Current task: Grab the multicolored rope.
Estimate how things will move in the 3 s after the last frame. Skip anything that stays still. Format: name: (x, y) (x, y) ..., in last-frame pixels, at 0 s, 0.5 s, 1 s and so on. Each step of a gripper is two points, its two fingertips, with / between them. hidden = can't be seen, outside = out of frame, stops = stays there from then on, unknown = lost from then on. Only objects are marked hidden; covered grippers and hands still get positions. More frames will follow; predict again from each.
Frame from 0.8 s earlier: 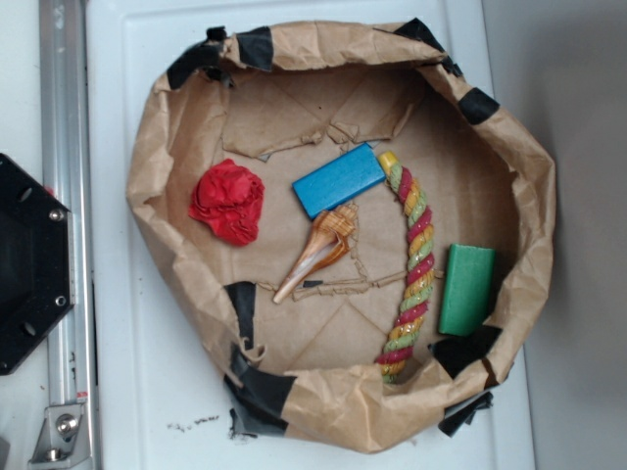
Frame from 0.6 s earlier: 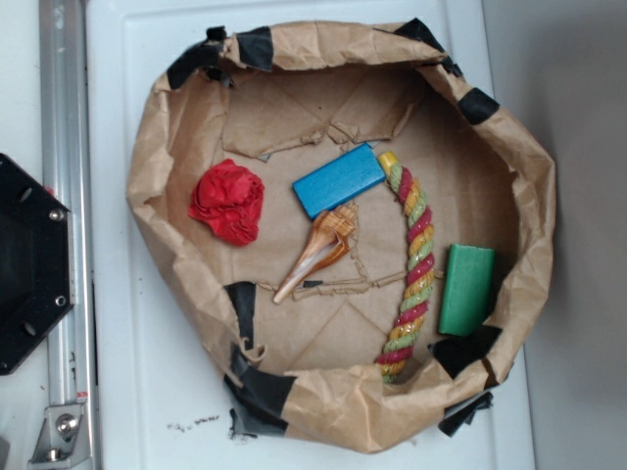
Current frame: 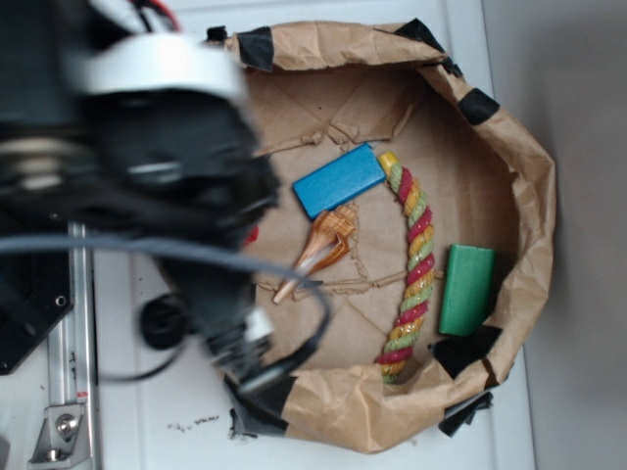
multicolored rope: (419, 264) (419, 265) (418, 266) (417, 268) (365, 242) (314, 212) (315, 203)
blue block: (339, 181) (339, 181) (339, 181) (339, 181) hidden hidden (328, 168)
brown seashell: (321, 247) (321, 247) hidden hidden hidden (274, 218) (274, 218)
black robot gripper: (176, 245)/(240, 201) (347, 221)/(409, 175) (366, 247)/(423, 218) (386, 274)/(436, 261) (356, 236)/(387, 243) (329, 189)/(343, 213) (353, 174)/(366, 200)

